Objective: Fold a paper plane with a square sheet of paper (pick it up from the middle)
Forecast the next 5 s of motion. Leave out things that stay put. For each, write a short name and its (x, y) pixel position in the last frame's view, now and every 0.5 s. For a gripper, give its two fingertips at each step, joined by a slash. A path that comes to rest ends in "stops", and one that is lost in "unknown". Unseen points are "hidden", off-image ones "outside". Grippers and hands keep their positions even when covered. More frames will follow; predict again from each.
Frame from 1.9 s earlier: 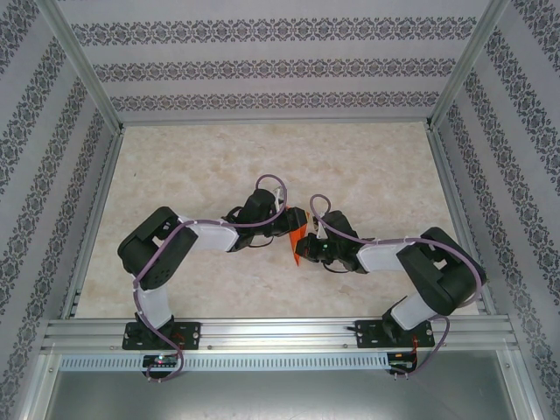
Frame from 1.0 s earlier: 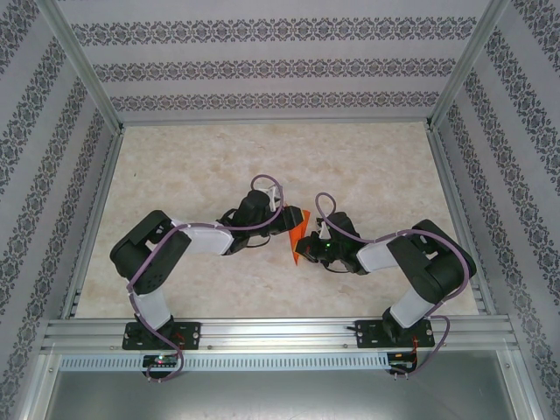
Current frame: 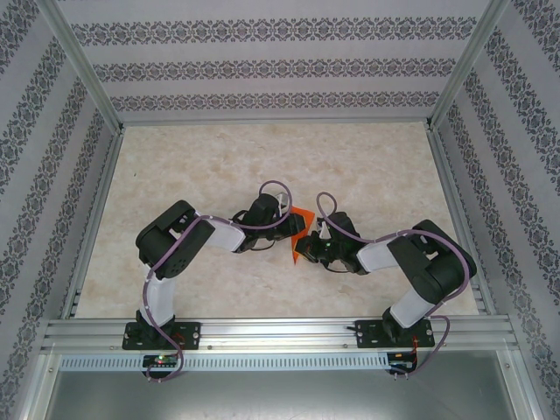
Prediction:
robot's right gripper: (293, 250)/(294, 250) (302, 242)/(305, 245) (293, 248)/(293, 248) (294, 250)/(294, 250) (292, 253)/(292, 253) (297, 255)/(297, 255) (297, 259)/(297, 259) (299, 261)/(299, 261) (301, 264)/(301, 264) (295, 244)/(295, 244) (300, 251)/(300, 251)

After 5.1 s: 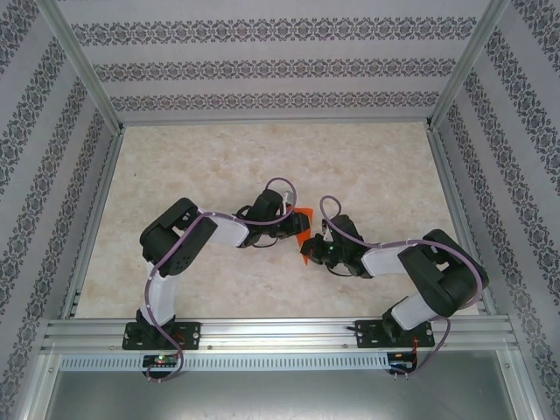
robot's left gripper: (303, 227)/(309, 224) (299, 213)/(307, 210) (295, 225)/(303, 222) (298, 226)/(305, 223) (293, 221)/(299, 219) (293, 221)/(299, 218) (284, 210)/(291, 207) (272, 196)/(279, 193) (290, 219)/(296, 218) (290, 228)/(295, 226) (290, 227)/(295, 226)

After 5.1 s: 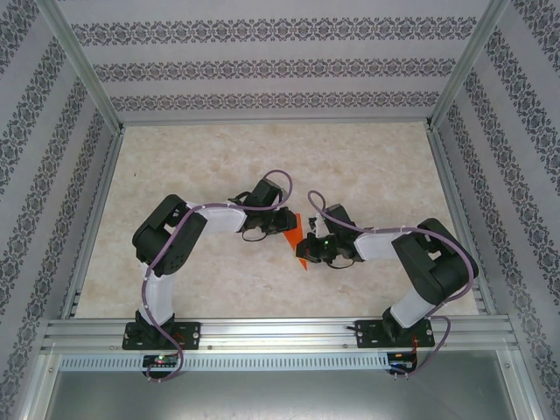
robot's left gripper: (290, 227)/(294, 226) (290, 227)/(294, 226) (290, 226)/(295, 225) (291, 227)/(295, 225) (287, 222)/(293, 221) (276, 211)/(283, 209) (267, 196)/(277, 193) (270, 224)/(285, 222) (269, 229)/(286, 226) (267, 232)/(277, 229) (268, 239)/(270, 238)
robot's right gripper: (294, 256)/(294, 256) (299, 263)/(299, 263) (305, 267)/(305, 267) (298, 255)/(298, 255) (300, 257)/(300, 257) (300, 260)/(300, 260) (305, 237)/(310, 239) (307, 244)/(313, 246) (291, 247)/(298, 249) (288, 249)/(296, 250) (284, 252)/(293, 252)

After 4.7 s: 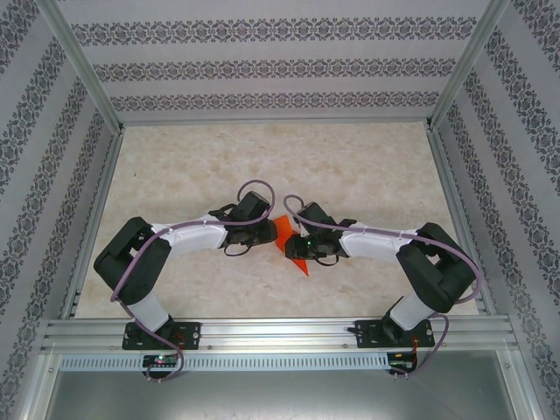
orange folded paper: (289, 241) (287, 243) (288, 243) (288, 243) (288, 244) (290, 241) (287, 229) (286, 213) (285, 213) (288, 215) (296, 218)
robot's left gripper: (265, 237)/(273, 235) (268, 241)/(268, 241) (267, 241)/(268, 241) (268, 242)/(268, 242) (268, 242)/(268, 242) (250, 223)/(252, 223) (232, 202)/(234, 201) (220, 215)/(224, 213) (216, 217)/(221, 215) (216, 225)/(223, 223) (215, 226)/(222, 223)
robot's right gripper: (287, 253)/(296, 253) (288, 250)/(298, 249) (289, 245)/(300, 245) (288, 251)/(298, 250) (290, 255)/(295, 254) (295, 251)/(295, 251) (291, 240)/(291, 240) (289, 220)/(289, 220) (286, 224)/(287, 224) (288, 227)/(291, 227) (296, 228)/(301, 228)

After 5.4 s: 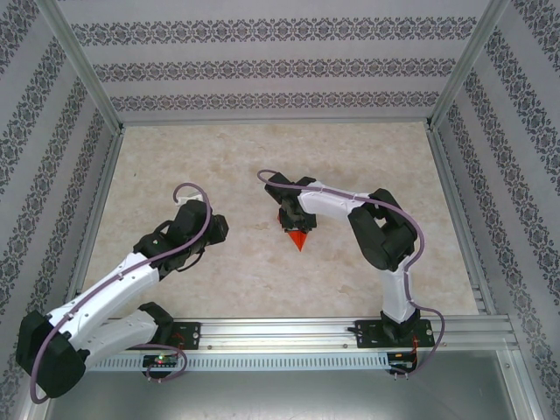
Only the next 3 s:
robot's left gripper: (214, 226)/(222, 224) (217, 229)/(225, 227) (205, 218)/(218, 216) (169, 210)/(204, 203) (136, 212)/(170, 201) (139, 209)/(172, 200) (161, 199)/(191, 198)
robot's right gripper: (293, 229)/(302, 228) (291, 227)/(301, 226) (295, 193)/(315, 193) (362, 196)/(397, 205) (380, 195)/(412, 202) (374, 189)/(404, 193) (373, 184)/(403, 188)

